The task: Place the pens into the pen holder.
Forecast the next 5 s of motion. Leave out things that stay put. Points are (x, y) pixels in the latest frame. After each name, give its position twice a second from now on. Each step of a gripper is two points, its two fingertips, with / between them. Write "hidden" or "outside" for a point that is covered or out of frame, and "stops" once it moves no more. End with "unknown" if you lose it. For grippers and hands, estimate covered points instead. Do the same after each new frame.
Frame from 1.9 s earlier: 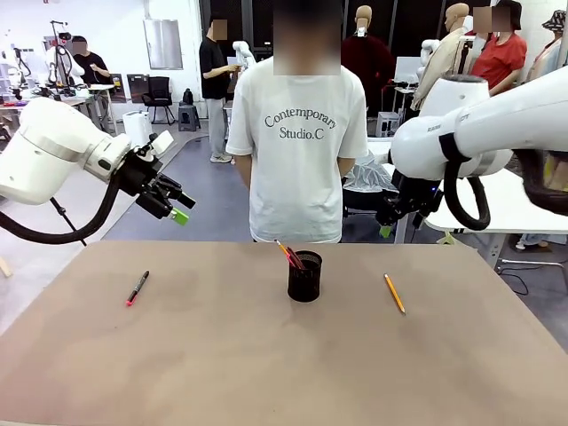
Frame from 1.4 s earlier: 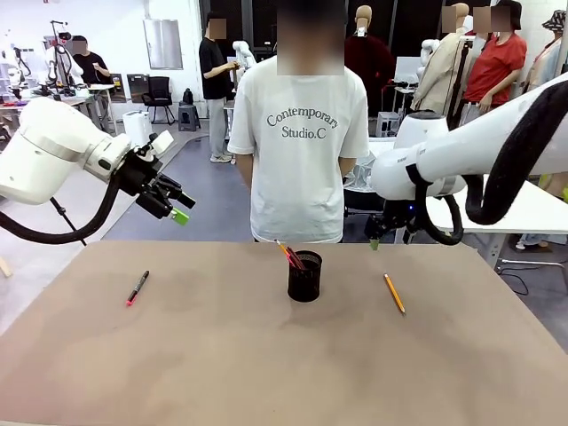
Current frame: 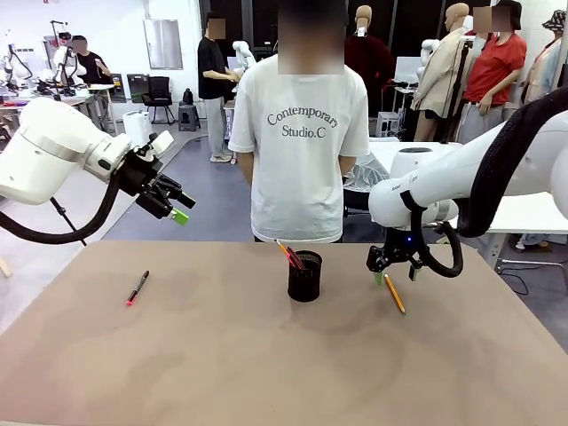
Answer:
yellow pencil: (395, 294) (395, 294) (395, 294) (390, 289) (382, 281) (369, 250) (361, 211) (355, 201) (349, 199) (335, 209) (322, 226)
robot's right gripper: (412, 280)/(379, 282) (409, 282)/(376, 284) (401, 285)/(380, 286) (392, 285)/(387, 285) (382, 279)/(379, 279) (364, 237)/(362, 237) (356, 191)/(355, 191) (360, 183)/(359, 182) (352, 180)/(351, 180) (334, 195)/(334, 195) (317, 207)/(317, 208)

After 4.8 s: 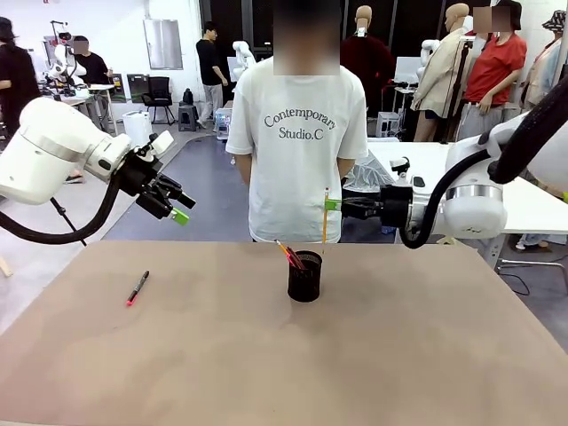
yellow pencil: (325, 220) (319, 235) (312, 250) (306, 264) stops
robot's right gripper: (324, 204)/(323, 204) (310, 211)/(310, 212) (308, 217)/(308, 218) (310, 215)/(309, 219) (320, 205)/(317, 214) (329, 208)/(327, 219) (351, 206)/(351, 215) (376, 203)/(381, 216) (387, 203)/(395, 217) stops

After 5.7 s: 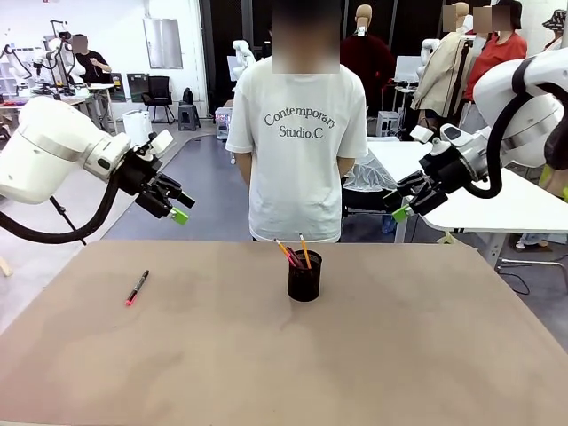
robot's left gripper: (186, 222)/(193, 205) (184, 224)/(191, 207) (135, 243)/(132, 228) (132, 263)/(120, 250) (128, 259)/(118, 245) (121, 265)/(106, 254) (133, 277)/(109, 269) (142, 274)/(117, 265) (141, 278)/(115, 268) (153, 287)/(124, 280) (157, 285)/(127, 280)

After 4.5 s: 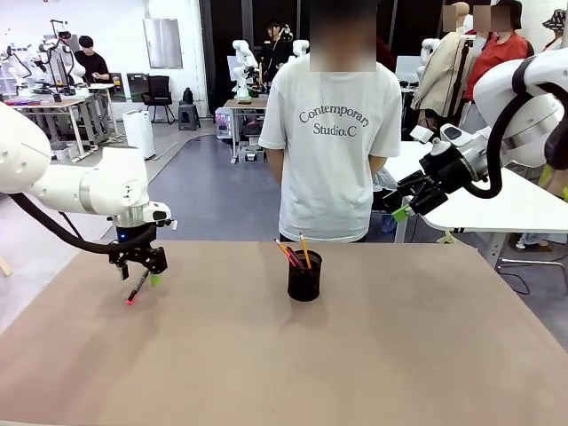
black marker with red tip: (138, 288) (138, 288) (138, 288) (138, 288) (138, 288) (143, 286) (158, 267) (173, 225) (173, 199) (175, 196) (195, 178)
robot's left gripper: (153, 287)/(124, 280) (157, 285)/(127, 280) (158, 283)/(128, 279) (154, 284)/(133, 281) (147, 282)/(141, 281) (151, 283)/(147, 283) (165, 264)/(162, 264) (183, 216)/(181, 217) (171, 181)/(170, 181) (176, 187)/(176, 188) (197, 162)/(197, 161)

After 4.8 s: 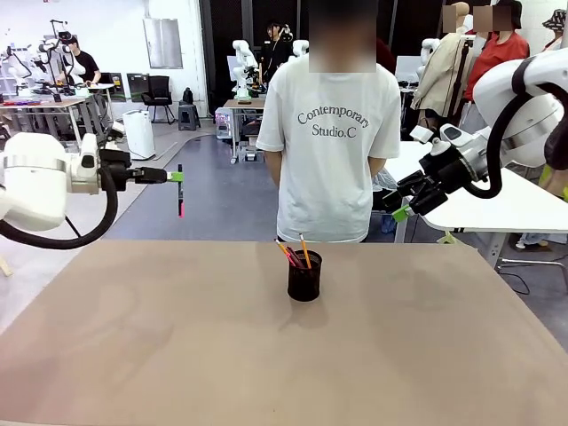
black marker with red tip: (180, 191) (217, 160) (257, 147) (277, 150) (288, 157) (303, 173) (312, 205) (312, 229) (312, 232) (312, 236) (312, 241)
robot's left gripper: (184, 176)/(183, 176) (219, 145)/(219, 144) (257, 136)/(257, 134) (281, 138)/(281, 136) (279, 139)/(279, 137) (306, 164)/(306, 161) (318, 209)/(319, 206) (316, 218)/(316, 216) (317, 220)/(317, 217) (316, 228)/(316, 225) (316, 231)/(317, 228)

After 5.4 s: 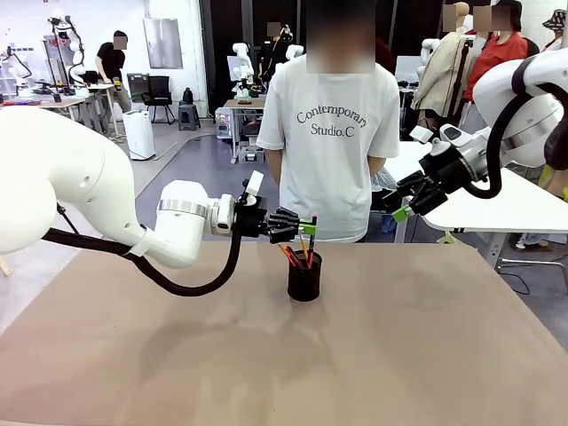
black marker with red tip: (312, 241) (305, 266) (303, 271) stops
robot's left gripper: (316, 231)/(316, 228) (313, 237)/(314, 224) (308, 239)/(310, 218) (293, 240)/(298, 220) (253, 240)/(264, 222) (217, 232)/(229, 216) (195, 225)/(204, 209) (190, 223)/(196, 205) stops

